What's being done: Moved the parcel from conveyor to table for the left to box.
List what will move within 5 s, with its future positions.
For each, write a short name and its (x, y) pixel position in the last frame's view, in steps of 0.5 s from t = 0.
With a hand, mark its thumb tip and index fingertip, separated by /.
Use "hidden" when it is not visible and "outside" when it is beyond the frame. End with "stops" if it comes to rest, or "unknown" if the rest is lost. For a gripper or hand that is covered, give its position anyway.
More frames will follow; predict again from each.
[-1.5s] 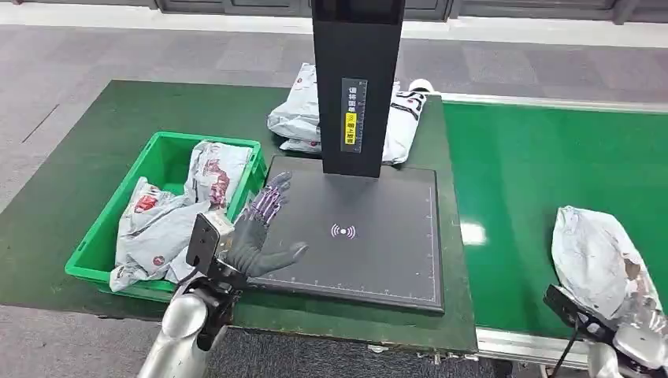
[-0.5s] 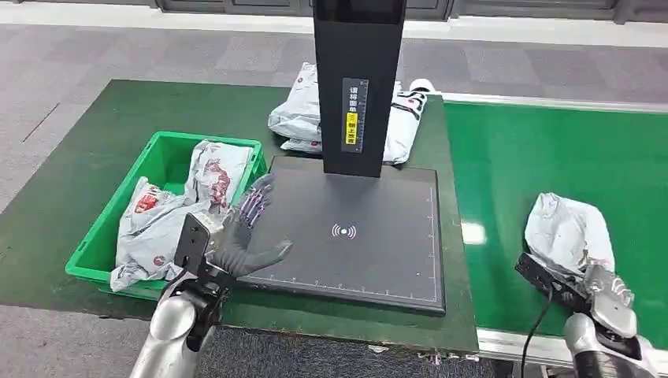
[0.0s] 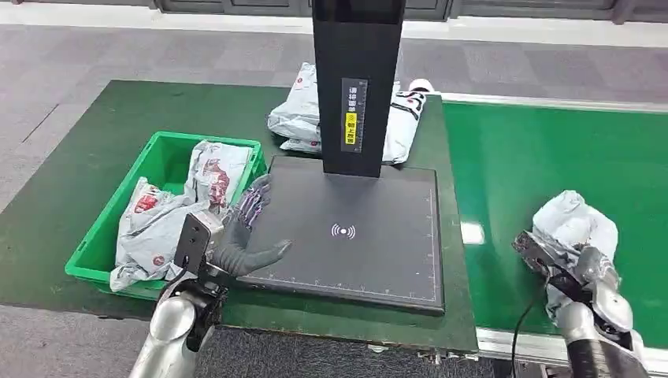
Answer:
grey plastic parcel: (573, 251) (546, 203) (519, 156) (439, 140) (353, 160) (322, 173) (326, 184) (330, 186) stops
left robot hand: (289, 244)/(268, 176) (292, 246)/(270, 178) (294, 248)/(272, 180) (300, 247)/(279, 172) (304, 248)/(283, 165) (303, 251)/(283, 166) (304, 249)/(283, 168) (300, 237)/(288, 165) (295, 223)/(300, 162) (307, 223)/(312, 172) (319, 223)/(325, 183)
right robot hand: (563, 261)/(588, 245) (543, 210)/(566, 199) (522, 158)/(543, 153) (439, 138)/(462, 133) (357, 156)/(383, 136) (342, 164)/(368, 128) (352, 167)/(376, 116) (389, 184)/(405, 113) (419, 201)/(426, 138) (405, 208)/(414, 144) (391, 214)/(401, 149)

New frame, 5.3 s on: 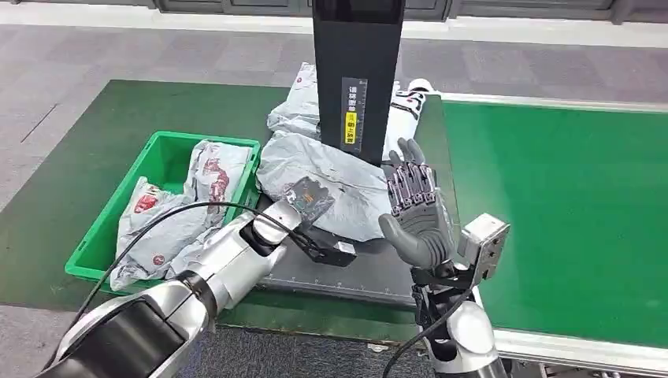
grey plastic parcel: (331, 186) (331, 186) (333, 186) (333, 186) (332, 185) (332, 185) (329, 188) (317, 199) (310, 200) (308, 179) (259, 146)
left robot hand: (326, 222)/(332, 189) (336, 242)/(342, 209) (340, 204)/(351, 151) (344, 207)/(362, 151) (345, 224)/(361, 190) (344, 225)/(359, 193) (339, 229)/(354, 200) (331, 231)/(339, 211) (328, 228)/(336, 207) (324, 200)/(334, 177) (275, 160)/(274, 136)
right robot hand: (383, 218)/(394, 152) (383, 228)/(392, 160) (404, 217)/(421, 159) (407, 211)/(424, 154) (406, 210)/(419, 150) (404, 213)/(419, 152) (403, 217)/(416, 155) (401, 224)/(405, 159) (402, 225)/(404, 161) (406, 226)/(407, 170) (423, 229)/(429, 172)

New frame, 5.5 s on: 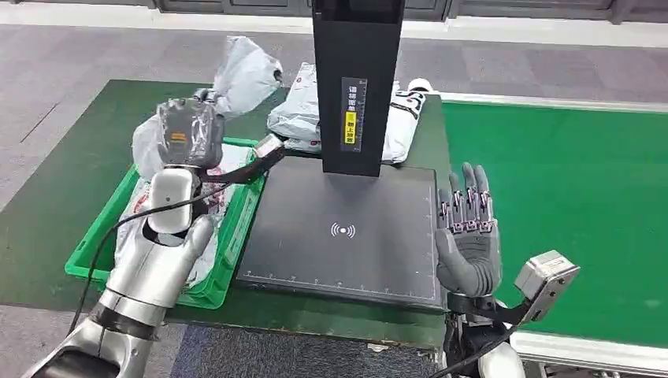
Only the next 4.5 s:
grey plastic parcel: (207, 112) (141, 157) (142, 182) (158, 190) (164, 193) (165, 193) (165, 188) stops
left robot hand: (223, 118)/(209, 94) (187, 149)/(172, 127) (192, 176)/(182, 155) (216, 205)/(215, 183) (222, 211)/(224, 190) (222, 211)/(224, 189) (218, 204)/(216, 183) (216, 206)/(214, 186) (216, 206)/(214, 186) (193, 136)/(145, 101)
right robot hand: (440, 231)/(453, 174) (441, 230)/(452, 172) (437, 230)/(448, 173) (437, 233)/(447, 175) (436, 234)/(446, 176) (437, 233)/(447, 176) (439, 232)/(450, 178) (440, 232)/(451, 178) (440, 232)/(451, 178) (454, 230)/(468, 181)

